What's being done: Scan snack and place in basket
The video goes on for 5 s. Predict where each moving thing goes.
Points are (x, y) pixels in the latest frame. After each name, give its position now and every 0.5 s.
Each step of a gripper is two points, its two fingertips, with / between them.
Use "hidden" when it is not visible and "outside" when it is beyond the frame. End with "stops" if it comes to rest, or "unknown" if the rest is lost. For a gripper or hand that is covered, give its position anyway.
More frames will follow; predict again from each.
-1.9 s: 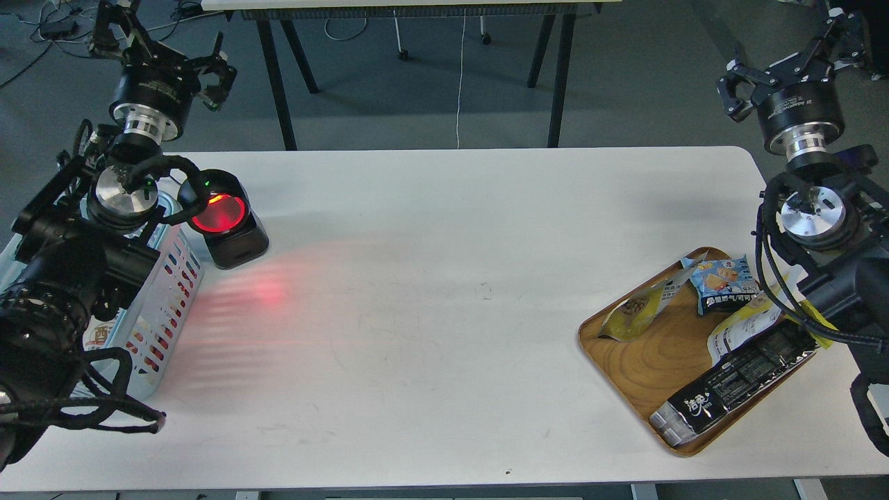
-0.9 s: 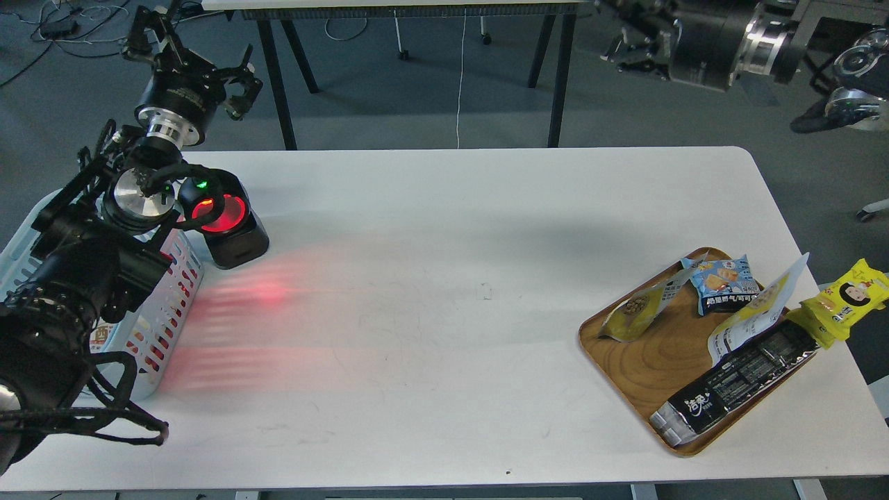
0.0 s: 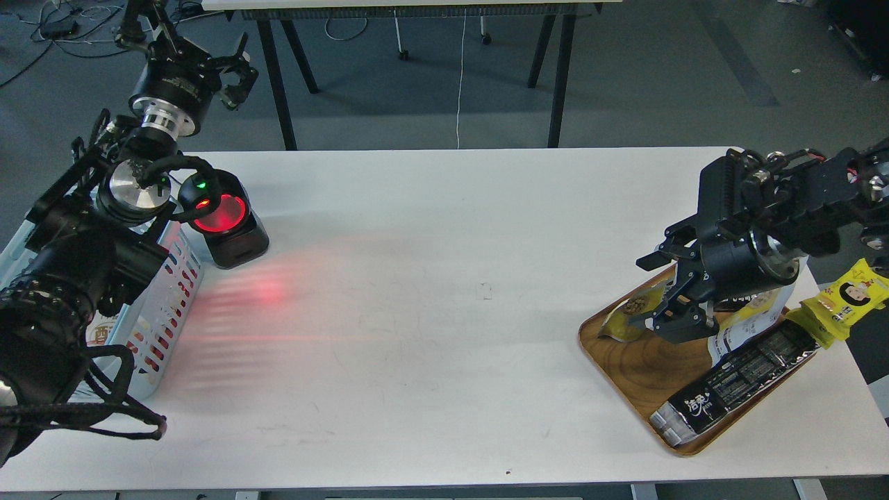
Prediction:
yellow and white snack pouch: (647, 304) (647, 304) (619, 257) (540, 237) (455, 265) (426, 285) stops
robot's left gripper: outside/(252, 42) outside/(249, 44) outside/(249, 44) (190, 1)/(254, 47) outside/(261, 17) outside/(256, 11) outside/(257, 8) outside outside (527, 195)/(489, 142) (474, 256)/(450, 196)
robot's right gripper: (630, 316)/(638, 267) (643, 286)/(644, 279) (628, 243)/(629, 242) (539, 205)/(539, 204) (444, 242)/(444, 240) (416, 254)/(416, 252) (389, 244)/(386, 195) (476, 63)/(517, 19) outside outside/(731, 24) (778, 12)/(712, 61)

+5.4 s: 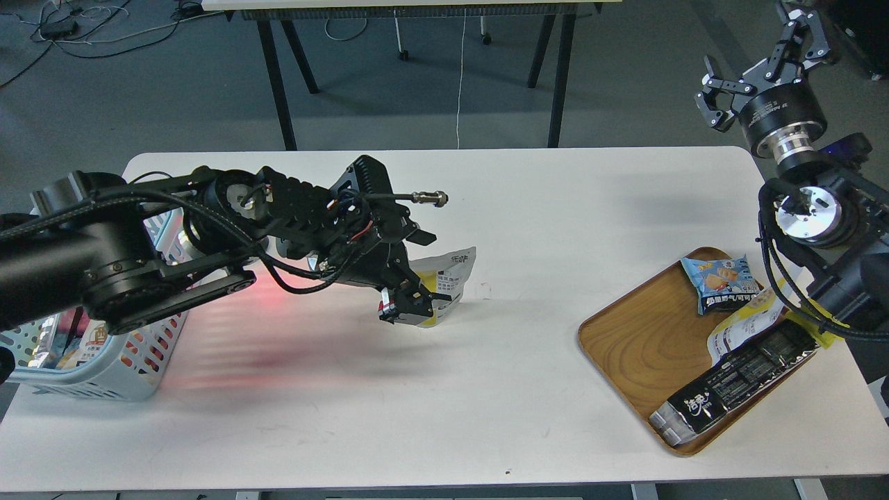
yellow and white snack pouch: (428, 285) (430, 284) (432, 274) (347, 259) (264, 249) (268, 241) (271, 233) (271, 234) (269, 225) (266, 210) (137, 147)
robot's left gripper: (444, 288)/(430, 244) (421, 267)/(416, 254) (416, 259)/(416, 259) (334, 223)/(334, 223) (243, 235)/(243, 235) (243, 233)/(243, 233) (250, 212)/(250, 212) (250, 219)/(250, 219) (249, 227)/(249, 227) (248, 204)/(248, 204) (108, 114)/(108, 114)
robot's right gripper: (778, 2)/(711, 52) (778, 1)/(711, 50) outside/(716, 48) outside/(720, 44) outside/(717, 35) stops

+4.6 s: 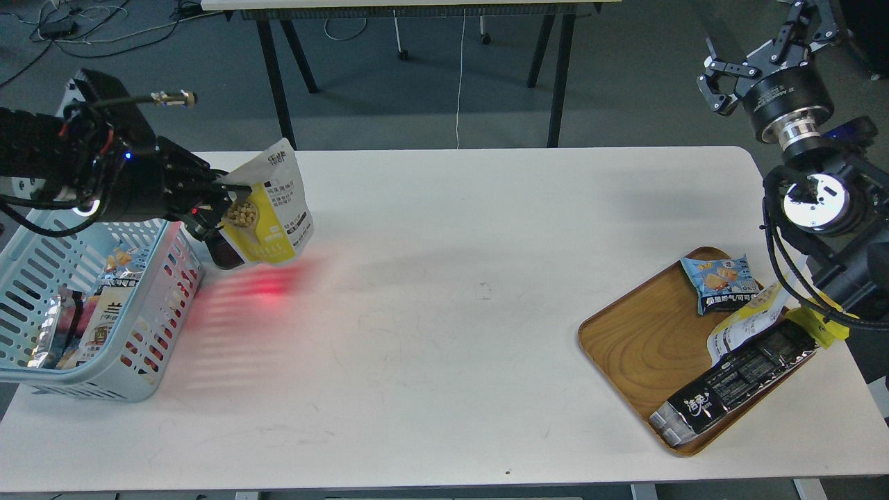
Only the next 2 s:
yellow and white snack pouch: (265, 206) (84, 122) (77, 173) (118, 239) (127, 246)
robot's left gripper: (239, 188)/(239, 188) (45, 111)/(45, 111) (38, 165)/(38, 165) (92, 187)/(37, 135) outside
robot's right gripper: outside/(713, 32) outside/(714, 36) outside/(718, 34) outside/(721, 35) outside/(770, 6)

